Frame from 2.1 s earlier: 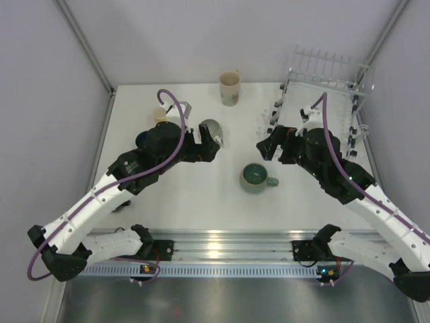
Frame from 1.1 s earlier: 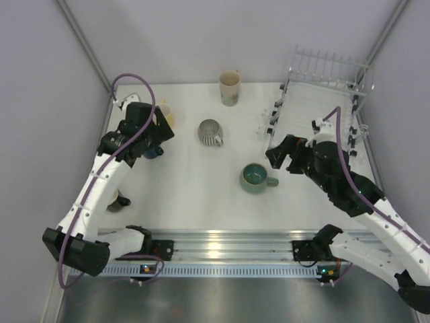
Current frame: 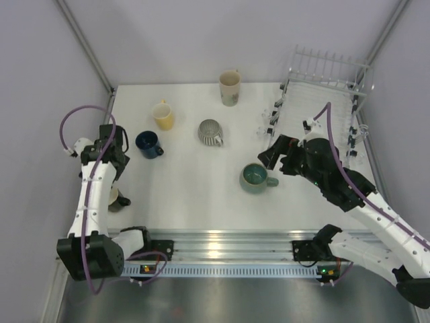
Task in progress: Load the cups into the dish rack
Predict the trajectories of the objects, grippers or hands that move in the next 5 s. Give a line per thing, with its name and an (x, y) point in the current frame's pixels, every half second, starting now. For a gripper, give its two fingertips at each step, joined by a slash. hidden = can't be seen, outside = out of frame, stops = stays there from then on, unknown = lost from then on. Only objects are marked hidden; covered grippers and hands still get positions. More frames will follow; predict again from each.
black mug: (116, 201) (116, 201) (116, 201) (117, 202) (126, 185) (142, 155) (173, 142) (194, 125) (210, 116) (212, 120) (214, 121)
robot's left gripper: (106, 187)/(117, 169) (108, 199)/(116, 180) (110, 199)/(116, 184) (110, 194)/(113, 187) (116, 183)/(116, 182) (132, 147)/(132, 146) (167, 131)/(167, 130) (196, 109)/(196, 109) (201, 110)/(200, 110) (203, 116)/(203, 116) (202, 116)/(202, 116)
robot's right gripper: (260, 155)/(281, 159) (261, 155)/(282, 158) (263, 154)/(285, 157) (264, 154)/(286, 157) (265, 154)/(287, 156) (250, 159)/(268, 156) (232, 159)/(244, 155) (223, 149)/(231, 147) (212, 140)/(218, 141) (202, 137)/(206, 139) (202, 137)/(203, 138)

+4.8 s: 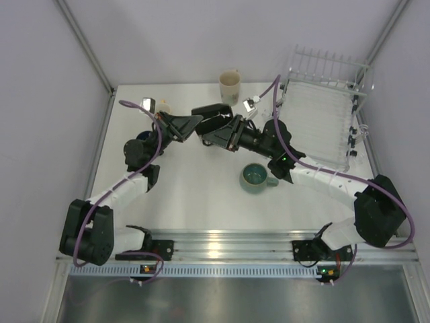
black mug: (212, 119) (216, 126) (260, 122) (295, 124) (303, 114) (301, 106) (303, 101) (303, 99) (302, 98) (300, 95) (300, 93)
robot's left gripper: (203, 116)/(202, 115) (207, 125)/(203, 122) (208, 132)/(210, 126) (195, 146)/(208, 142) (188, 151)/(203, 148) (187, 154)/(202, 150) stops
robot's right gripper: (203, 137)/(204, 138) (208, 143)/(209, 144) (258, 135)/(260, 135) (290, 134)/(293, 134) (299, 127)/(301, 128) (295, 120)/(298, 120) (296, 112)/(302, 112) (299, 111)/(308, 112) (298, 113)/(302, 114) (298, 109)/(301, 109) (299, 103)/(302, 103)

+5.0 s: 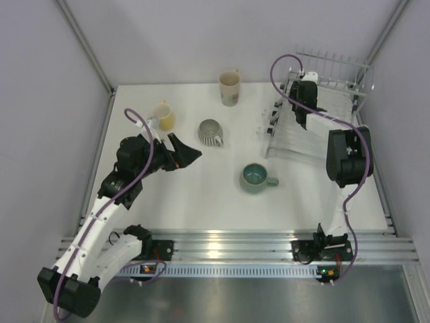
dark blue mug: (148, 145) (148, 145) hidden hidden (148, 145) (148, 145) (148, 146) (153, 143) (164, 129) (176, 119) (194, 120)
robot's left gripper: (185, 155)/(200, 152) (185, 156)/(200, 153) (178, 155)/(195, 150) (159, 133)/(181, 125) (136, 129)/(154, 116) (133, 157)/(144, 143) (136, 160)/(144, 150) (139, 157)/(140, 157) (156, 136)/(156, 136) (170, 124)/(171, 124) (191, 122)/(191, 121)
robot's right gripper: (299, 104)/(302, 104) (297, 102)/(306, 102) (298, 108)/(310, 109) (283, 120)/(305, 124) (277, 144)/(297, 145) (276, 146)/(295, 146) (276, 147)/(295, 147) (273, 149)/(291, 149) (254, 151)/(268, 150) (216, 155)/(227, 152) (200, 148)/(204, 146)

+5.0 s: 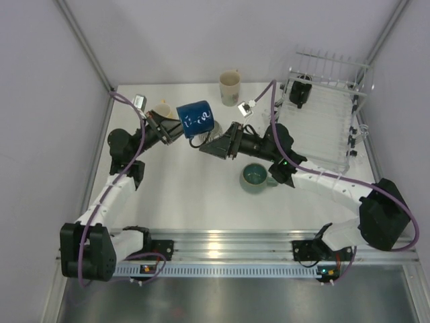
dark blue mug: (196, 120) (199, 125) (198, 129) (207, 130) (242, 126) (301, 119) (317, 121) (323, 123) (323, 127) (322, 131) hidden
robot's left gripper: (192, 122)/(192, 122) (197, 127)/(197, 127) (196, 130)/(196, 130) (199, 135)/(197, 134) (196, 139)/(198, 137) (193, 145)/(199, 143) (190, 150)/(197, 150) (189, 152)/(197, 151) stops
robot's right gripper: (199, 148)/(203, 146) (194, 148)/(194, 147) (191, 152)/(192, 152) (198, 154)/(199, 154) (236, 137)/(237, 137) (295, 135)/(297, 135) (317, 133)/(319, 134) (321, 128)/(324, 129) (320, 131)/(322, 132) (317, 140)/(322, 141) (321, 140)/(322, 140)

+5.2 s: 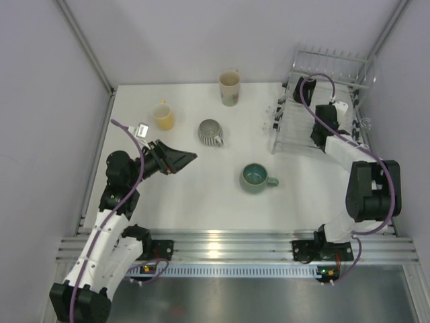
robot's left gripper: (187, 154)/(196, 154) (186, 153)/(195, 153) (186, 154)/(195, 154) (185, 155)/(195, 154) (183, 155)/(193, 155) (172, 151)/(188, 145) (161, 137)/(181, 132) (156, 111)/(177, 105) (138, 115)/(155, 109) (177, 105)/(193, 104) (194, 135)/(207, 132)
robot's right gripper: (322, 136)/(323, 136) (332, 123)/(334, 124) (331, 113)/(332, 114) (332, 102)/(337, 104) (333, 109)/(338, 111) (318, 97)/(328, 100) (269, 132)/(283, 133) (265, 152)/(283, 149) stops

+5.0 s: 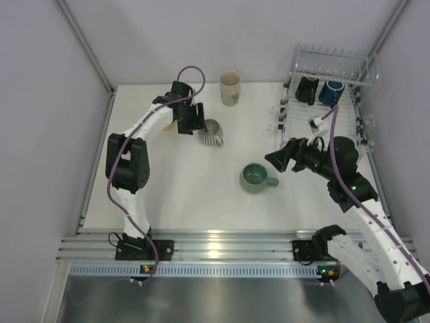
grey striped mug: (210, 133) (212, 135) (211, 138) (211, 132) (211, 125) (211, 117) (211, 118) (245, 117) (288, 116) (310, 114) (315, 112)
robot's left gripper: (193, 134)/(207, 132) (200, 138)/(204, 137) (201, 144)/(201, 144) (212, 117)/(213, 117) (219, 113)/(219, 113) (214, 117)/(214, 117) (213, 120)/(213, 120) (210, 125)/(214, 124) (203, 130)/(211, 129) (194, 133)/(204, 134) (191, 143)/(200, 145)
robot's right gripper: (266, 156)/(283, 151) (268, 158)/(285, 154) (265, 158)/(282, 154) (251, 145)/(261, 146) (219, 141)/(224, 142) (208, 134)/(211, 135) (206, 140)/(207, 140) (225, 134)/(226, 135) (279, 129)/(282, 130) (305, 132)/(308, 133) (307, 124)/(310, 125)

